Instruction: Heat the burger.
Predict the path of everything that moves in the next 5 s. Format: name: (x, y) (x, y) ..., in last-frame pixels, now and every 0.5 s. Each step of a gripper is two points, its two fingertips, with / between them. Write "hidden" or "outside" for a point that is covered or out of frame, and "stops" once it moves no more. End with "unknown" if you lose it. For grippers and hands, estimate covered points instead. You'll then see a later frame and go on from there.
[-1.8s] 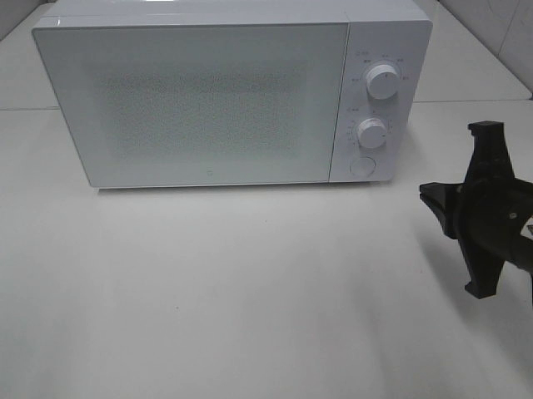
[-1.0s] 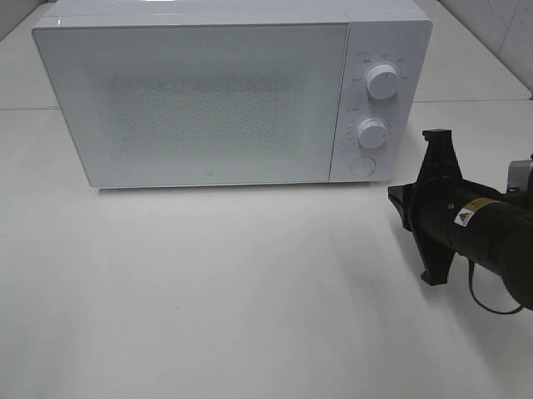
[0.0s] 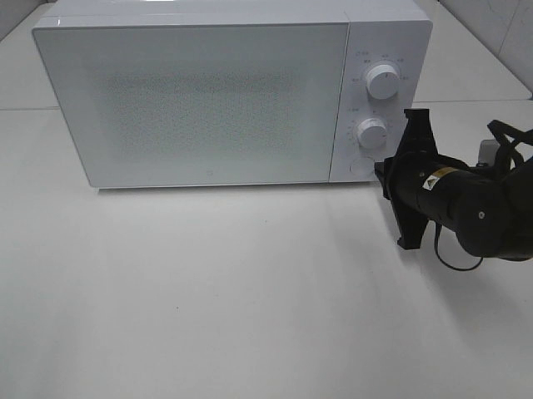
white microwave door: (200, 106) (200, 106) (200, 106) (200, 106) (200, 106) (196, 128) (163, 165) (142, 182) (135, 188) stops
right gripper: (375, 164)/(376, 171) (366, 158)/(366, 165) (360, 162)/(361, 170) (361, 161)/(361, 169) (358, 161)/(359, 168) (354, 161)/(355, 169) (354, 161)/(355, 169) (364, 162)/(365, 169) (368, 172)/(370, 179) (377, 183)/(381, 190) (396, 201)/(400, 208)

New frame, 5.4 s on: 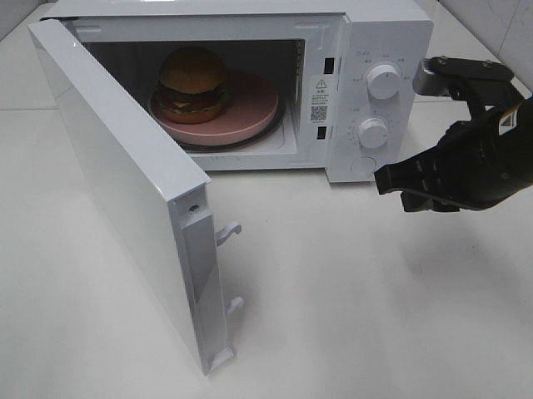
right gripper: (402, 203)/(410, 209) (411, 183)/(417, 189) (415, 166)/(420, 176) (410, 149)/(416, 180) (386, 121)/(394, 193) (322, 108)/(329, 176) (269, 105)/(276, 168) (230, 104)/(236, 162) (207, 105)/(212, 158) (198, 112)/(202, 160) (195, 122)/(197, 150)

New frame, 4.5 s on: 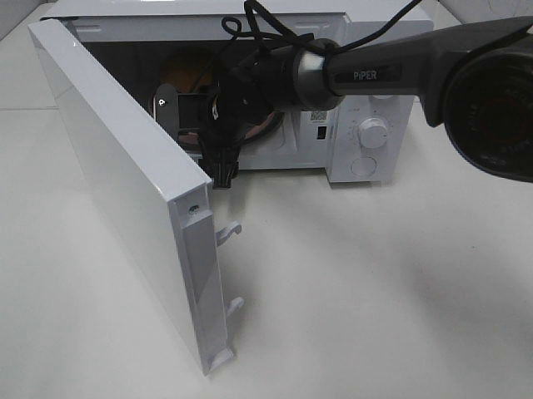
burger: (192, 85) (192, 85) (194, 86) (201, 89) (203, 96) (202, 106) (199, 108) (196, 107) (192, 106) (187, 99) (184, 95)
pink plate: (214, 108) (214, 108) (217, 108) (224, 110) (228, 115) (228, 123) (227, 123) (224, 120) (222, 117) (218, 111) (215, 108)
right gripper: (198, 112)/(202, 160) (195, 122)/(197, 150) (197, 129)/(198, 143) (208, 134)/(208, 144) (219, 141)/(220, 151) (229, 151)/(230, 160) (234, 152)/(236, 161) (238, 151)/(240, 160) (242, 150)/(245, 159) (240, 145)/(243, 154) (240, 143)/(244, 152)

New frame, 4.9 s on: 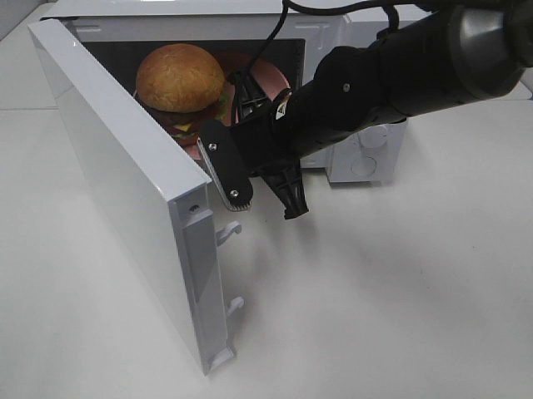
burger: (183, 94) (186, 97) (189, 100) (205, 119) (218, 140) (244, 164) (273, 182) (297, 182) (338, 179) (389, 184) (433, 175)
pink plate: (214, 107) (218, 110) (223, 114) (240, 134) (256, 156) (283, 182) (309, 203) (332, 205) (374, 205) (425, 211) (465, 206)
right gripper: (238, 141)/(242, 150) (246, 146)/(249, 155) (254, 151)/(257, 160) (270, 174)/(273, 183) (283, 205)/(286, 215) (303, 243)/(308, 254) (326, 270)/(333, 285) (346, 271)/(352, 288) (385, 260)/(390, 277) (438, 252)/(441, 267) (475, 240)/(478, 255)

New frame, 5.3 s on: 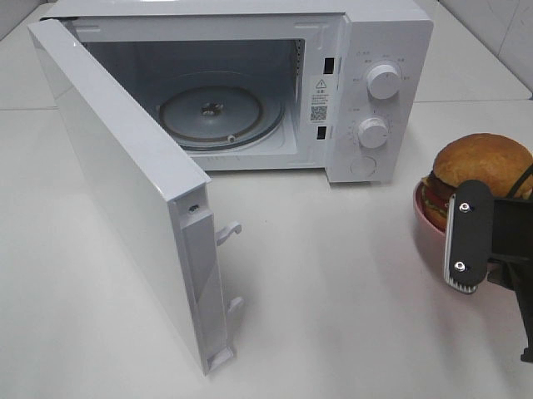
pink plate: (505, 220) hidden hidden hidden hidden hidden (531, 293) stops
right gripper: (505, 256)/(507, 271) outside outside outside outside outside (436, 254)/(445, 271) outside outside outside outside

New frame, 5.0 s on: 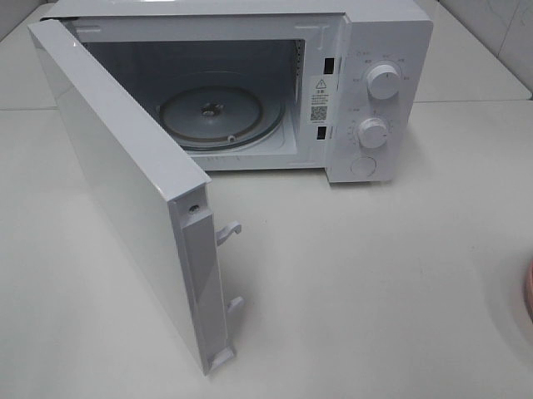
white microwave door: (135, 188) (135, 188) (135, 188) (135, 188) (135, 188) (135, 188) (135, 188) (135, 188) (146, 179) (175, 147) (200, 109)
left gripper: outside outside outside outside outside outside outside outside (48, 114)/(52, 126) (108, 105)/(111, 117) (143, 90)/(147, 101)

